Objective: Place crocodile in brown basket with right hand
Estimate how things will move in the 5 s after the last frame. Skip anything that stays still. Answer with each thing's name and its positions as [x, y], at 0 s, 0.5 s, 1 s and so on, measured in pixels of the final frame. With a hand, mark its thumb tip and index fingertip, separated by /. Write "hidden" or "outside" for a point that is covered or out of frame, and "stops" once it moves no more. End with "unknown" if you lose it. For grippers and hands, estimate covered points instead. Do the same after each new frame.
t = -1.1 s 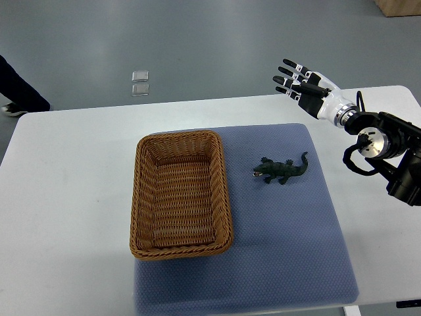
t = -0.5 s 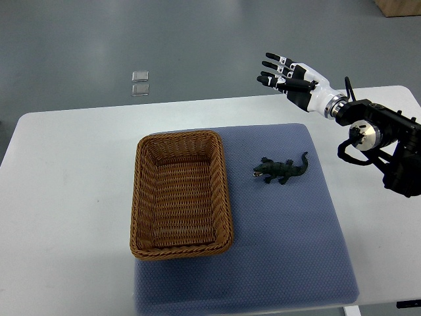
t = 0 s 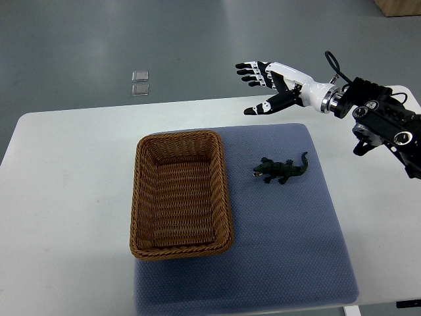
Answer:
dark green toy crocodile: [281, 170] [281, 170] [281, 170] [281, 170] [281, 170] [281, 170] [281, 169] [279, 165] [271, 148] [257, 119] [199, 143]
white and black robot hand: [245, 112]/[236, 66] [257, 156]/[221, 120] [283, 171]/[238, 146] [294, 176]/[251, 156] [297, 182]/[255, 161] [296, 182]/[255, 161] [290, 181]/[255, 164] [286, 174]/[256, 160] [281, 157]/[250, 141] [270, 129]/[240, 106] [213, 150]/[178, 133]

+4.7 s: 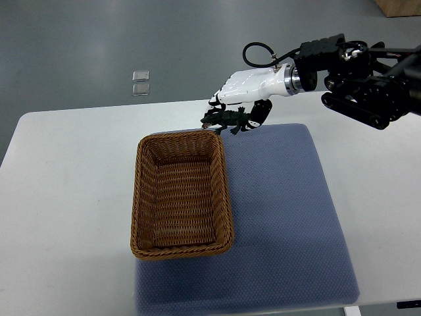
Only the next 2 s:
dark green toy crocodile: [228, 119] [178, 159] [177, 182] [182, 189] [182, 189]
white and black robot hand: [241, 129]/[210, 107] [193, 164]/[156, 151] [190, 179]/[141, 163] [188, 163]/[140, 131] [219, 122]/[200, 81]

